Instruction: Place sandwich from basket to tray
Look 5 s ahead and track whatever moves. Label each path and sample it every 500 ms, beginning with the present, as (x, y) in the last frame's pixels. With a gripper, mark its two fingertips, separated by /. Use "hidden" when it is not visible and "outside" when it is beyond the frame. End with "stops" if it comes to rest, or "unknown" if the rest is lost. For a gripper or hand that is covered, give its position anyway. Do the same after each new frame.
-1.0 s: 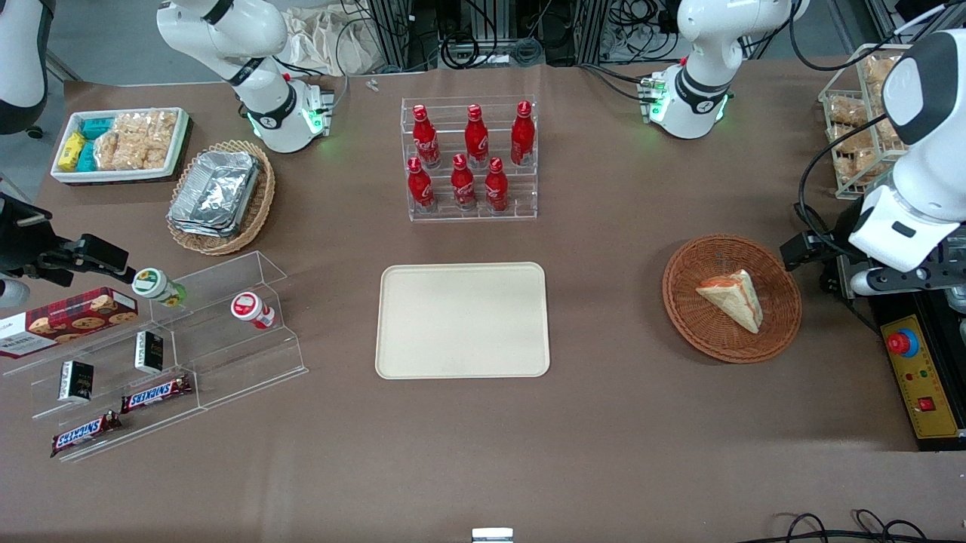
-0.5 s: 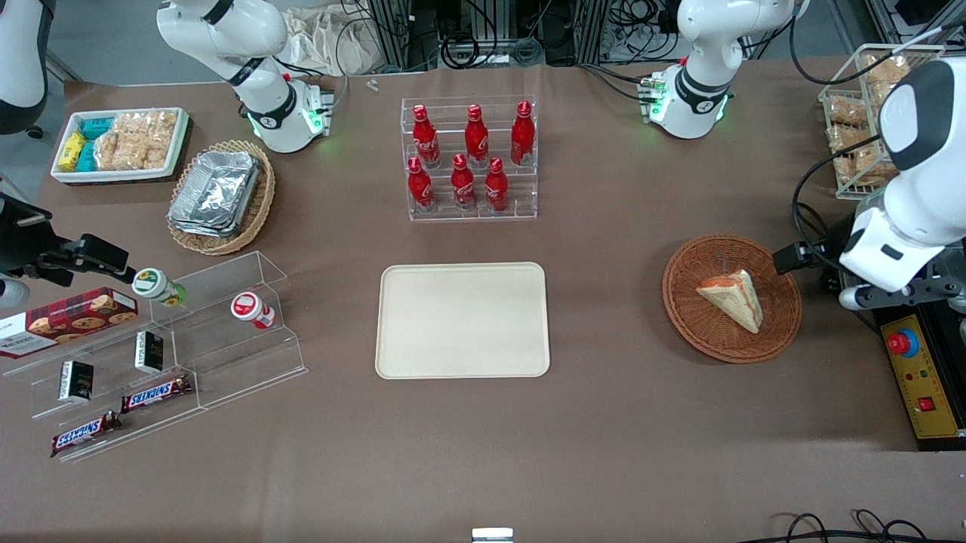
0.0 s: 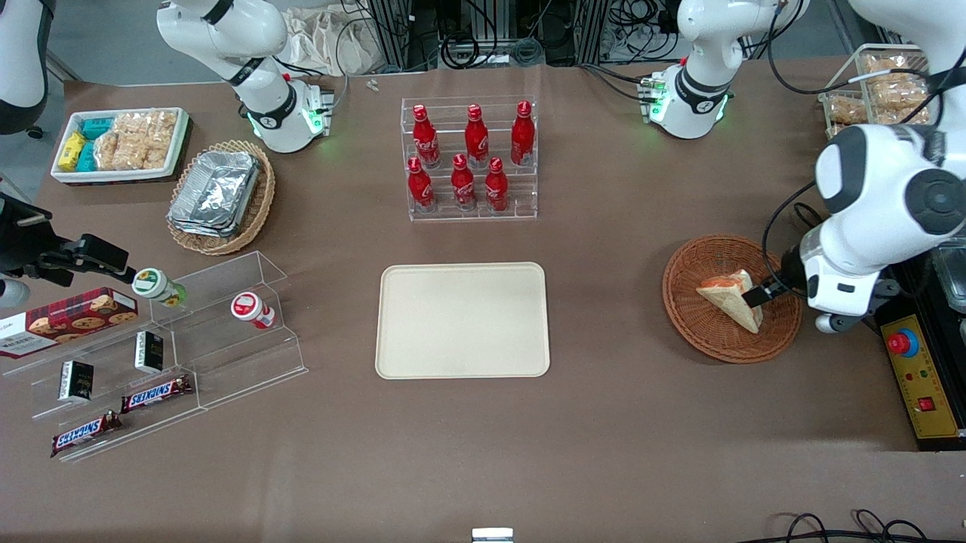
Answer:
triangular sandwich: (734, 297) (734, 297) (734, 297) (734, 297) (738, 306) (749, 305) (765, 295) (673, 296) (538, 330) (525, 328) (522, 326)
gripper: (750, 301)/(787, 276) (730, 300)/(753, 268) (728, 298)/(748, 264) (723, 304)/(739, 273) (730, 302)/(735, 288) (742, 299)/(746, 291) (765, 285)/(771, 278) (669, 278)/(678, 274) (536, 306)/(545, 304) (518, 312)/(526, 311) (521, 311)/(529, 310)

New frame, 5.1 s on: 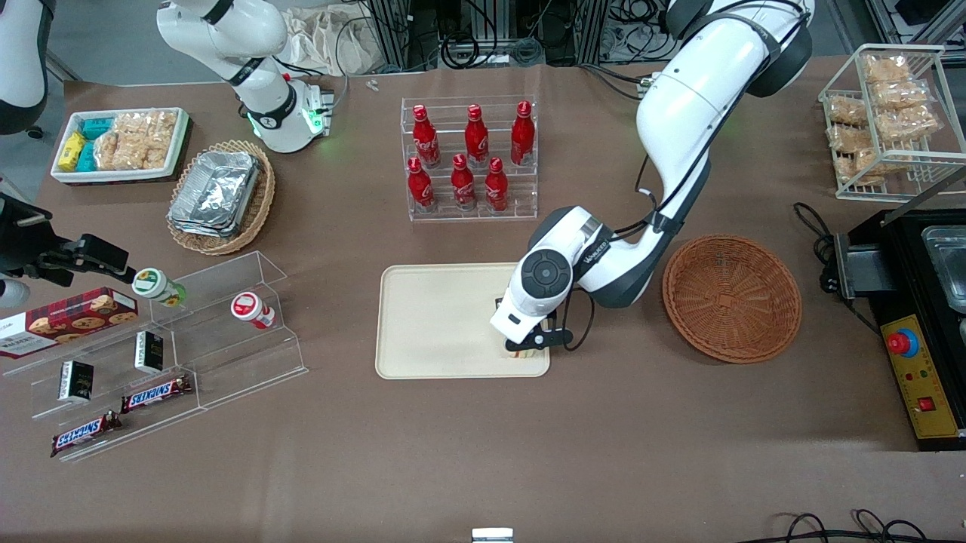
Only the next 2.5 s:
gripper: (522, 311)/(529, 310) (511, 318)/(543, 313) (525, 334)/(569, 324) (623, 327)/(671, 305) (738, 303)/(793, 286) (804, 288)/(863, 280)

